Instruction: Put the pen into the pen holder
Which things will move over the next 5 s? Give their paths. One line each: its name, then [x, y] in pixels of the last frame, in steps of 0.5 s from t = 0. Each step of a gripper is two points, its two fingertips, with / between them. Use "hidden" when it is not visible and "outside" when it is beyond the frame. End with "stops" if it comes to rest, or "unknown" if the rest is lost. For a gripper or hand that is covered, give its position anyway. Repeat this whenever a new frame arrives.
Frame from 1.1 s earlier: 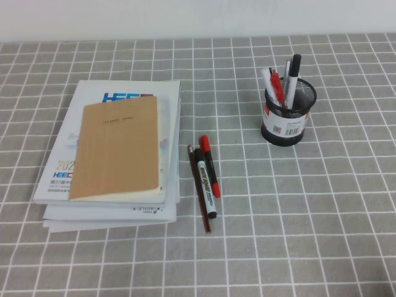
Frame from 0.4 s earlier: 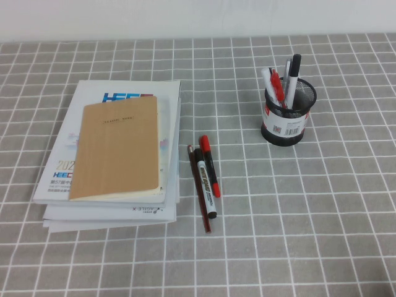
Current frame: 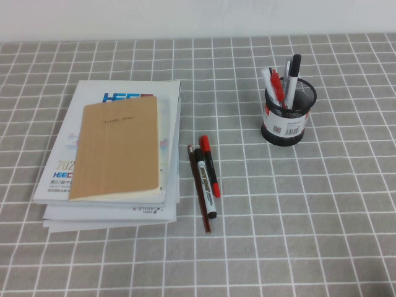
red and black pen: [211, 166] [211, 166] [211, 166] [211, 166] [211, 166] [211, 166] [211, 166] [211, 166] [212, 166] [213, 116] [245, 97]
robot's right gripper: outside outside outside outside [350, 129]/[350, 129] [287, 129]/[287, 129] [231, 149]/[231, 148] [206, 167]/[214, 164] [210, 171]/[217, 168] [213, 117]/[217, 116] [240, 105]/[243, 105]

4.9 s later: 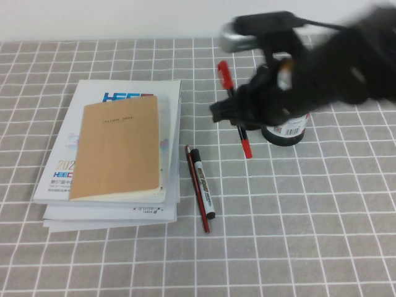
red and black pen: [236, 110] [283, 45] [311, 36] hidden hidden [308, 98] stops
robot's right gripper: [236, 112]/[240, 112] [280, 43]/[284, 43] [304, 52]/[308, 51] [300, 65]/[310, 64] [305, 59]/[309, 59] [377, 95]/[377, 95] outside outside outside outside outside

